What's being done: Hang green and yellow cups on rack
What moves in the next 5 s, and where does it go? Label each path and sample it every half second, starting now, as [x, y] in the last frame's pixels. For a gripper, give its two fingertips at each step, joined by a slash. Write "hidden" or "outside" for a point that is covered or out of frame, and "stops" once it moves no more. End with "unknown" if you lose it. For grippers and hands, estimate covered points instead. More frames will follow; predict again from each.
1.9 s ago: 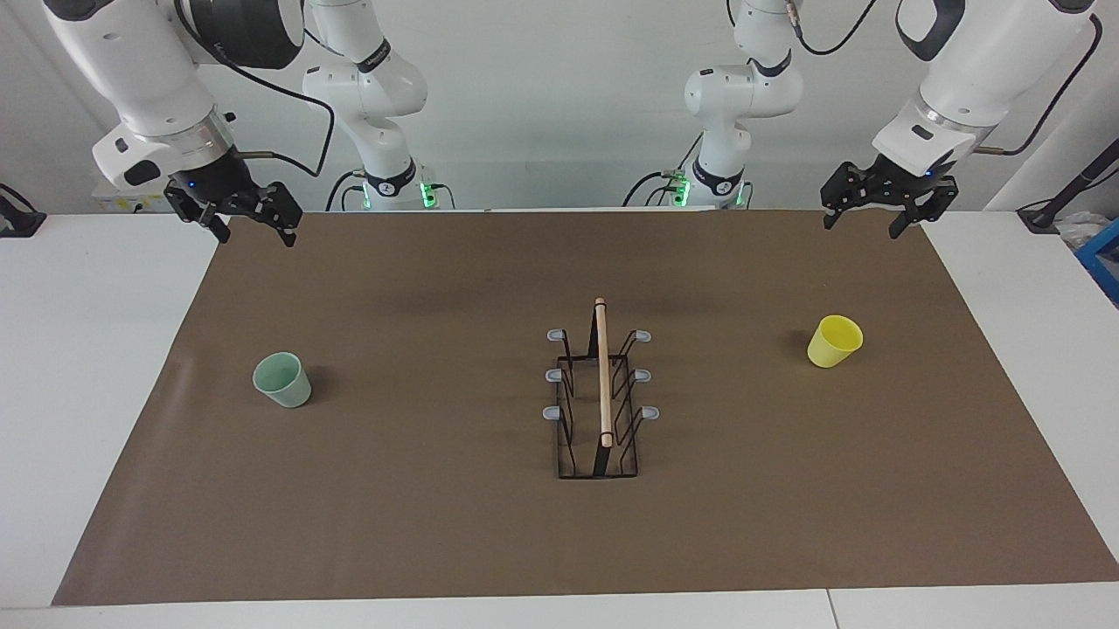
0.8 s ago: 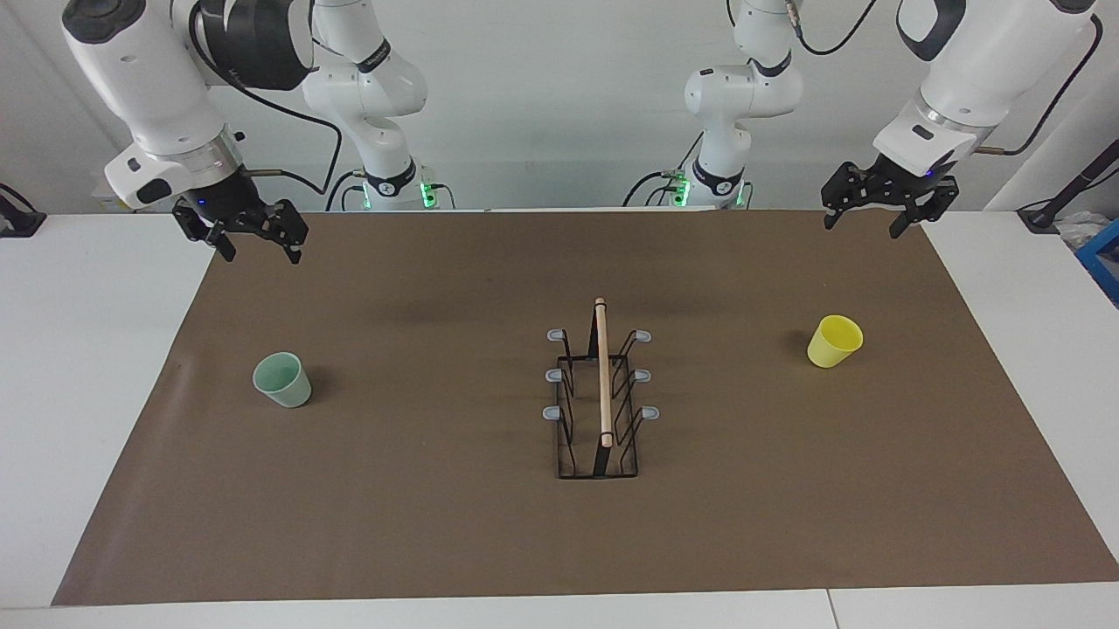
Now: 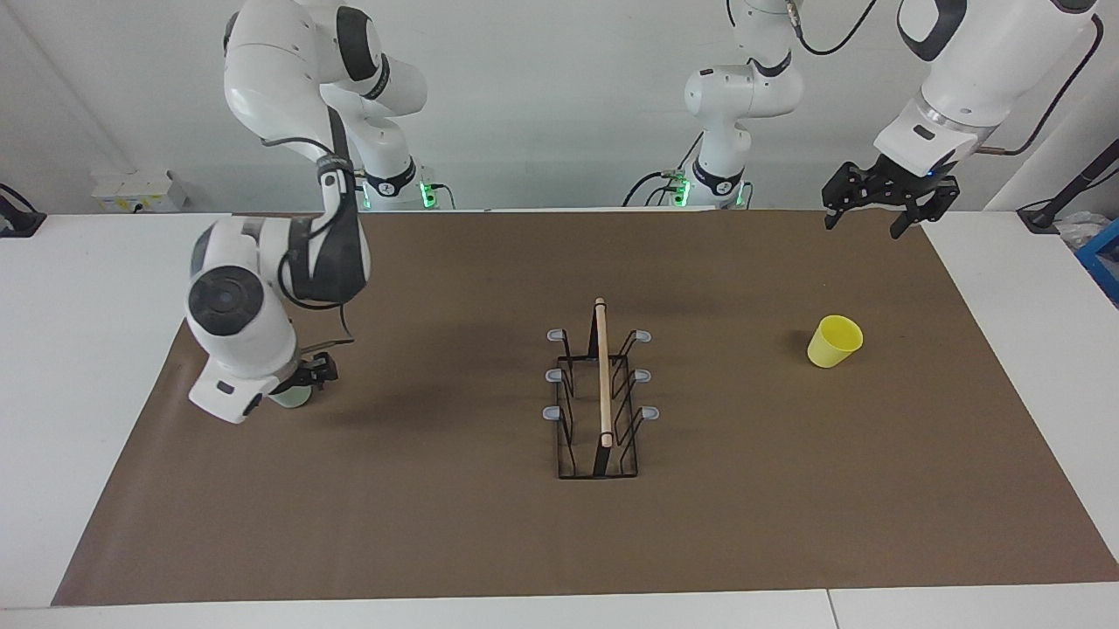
green cup: [283, 379] [283, 379] [283, 379] [278, 377] [278, 376] [273, 374] [269, 370] [279, 370] [341, 372] [372, 360] [420, 311]
robot's left gripper: [833, 224]/[894, 231] [834, 224]/[895, 232] [837, 226]/[898, 234] [860, 242]/[920, 246] [888, 290]/[940, 289] [921, 342]/[946, 325] [956, 387]/[951, 354] [939, 388]/[925, 349] [900, 377]/[882, 336] [864, 379]/[840, 339] [844, 379]/[819, 340]
robot's right gripper: [257, 398]/[317, 384] [284, 415]/[323, 380] [295, 417]/[314, 374] [287, 411]/[299, 366] [284, 403]/[295, 358] [267, 400]/[279, 358] [260, 397]/[272, 366] [276, 394]/[300, 367] [316, 382]/[350, 358] [387, 356]/[421, 327] [431, 337]/[463, 299]

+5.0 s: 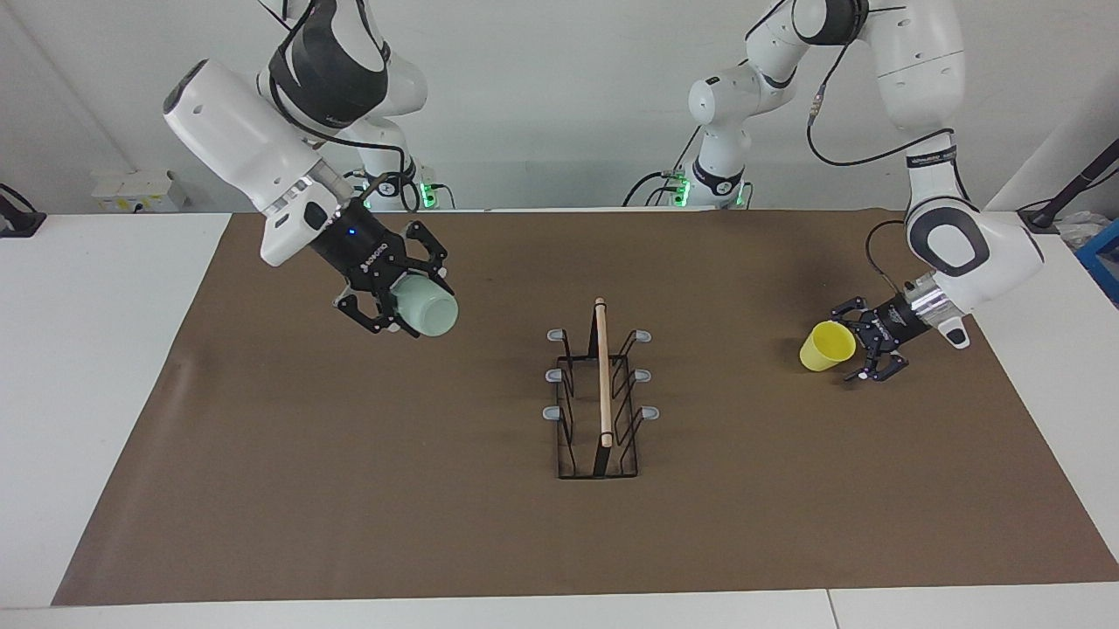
green cup: [425, 306] [474, 298] [524, 297] [540, 305] [555, 310] [554, 322] [560, 342] stops
yellow cup: [827, 346] [817, 352] [808, 356] [799, 353] [732, 347] [697, 344] [694, 329] [678, 325] [666, 329] [647, 344] [638, 351]
robot's left gripper: [843, 380]/[818, 340] [824, 380]/[804, 344] [810, 383]/[795, 355] [794, 380]/[785, 352] [738, 375]/[749, 350] [696, 371]/[717, 348] [695, 353]/[720, 331] [675, 349]/[702, 327] [656, 352]/[684, 331] [629, 329]/[665, 301] [675, 323]/[715, 291]
robot's right gripper: [437, 337]/[468, 299] [476, 323]/[506, 286] [525, 322]/[553, 289] [552, 331]/[577, 299] [558, 332]/[581, 302] [554, 342]/[577, 313] [546, 349]/[578, 310] [516, 350]/[553, 316] [428, 369]/[472, 339] [346, 385]/[385, 353] [306, 388]/[345, 352]

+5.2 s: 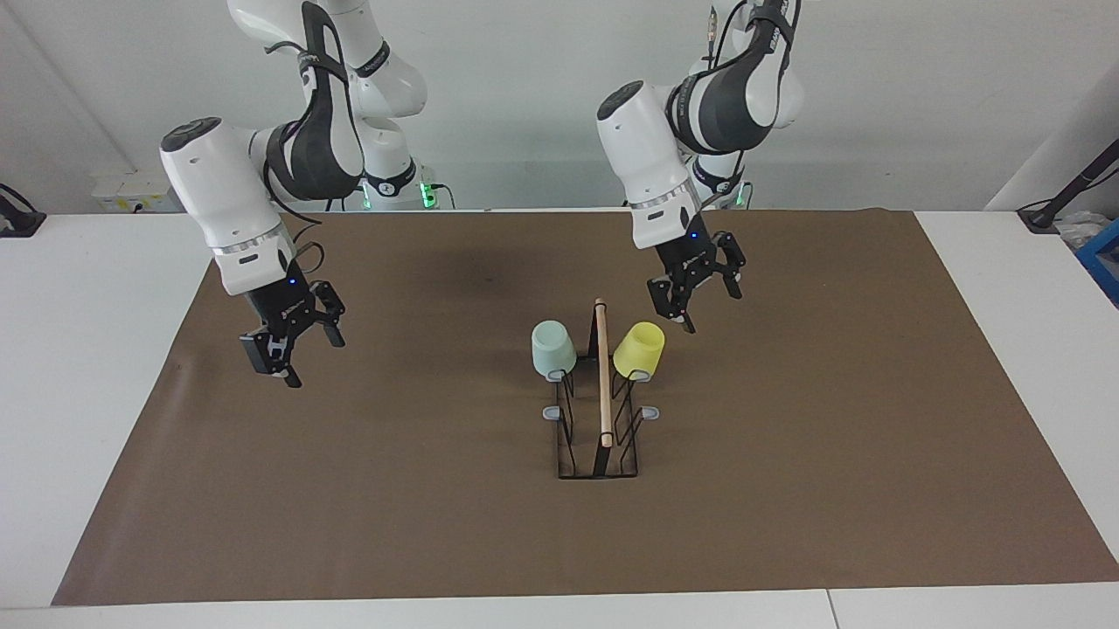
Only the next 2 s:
robot's left gripper: [693, 330]/[735, 298] [742, 330]/[793, 310] [806, 302]/[859, 299] [837, 250]/[898, 254] [823, 230]/[886, 237]
robot's right gripper: [297, 385]/[337, 348] [263, 351]/[319, 323] [266, 290]/[331, 286] [218, 247]/[280, 251] [221, 238]/[282, 242]

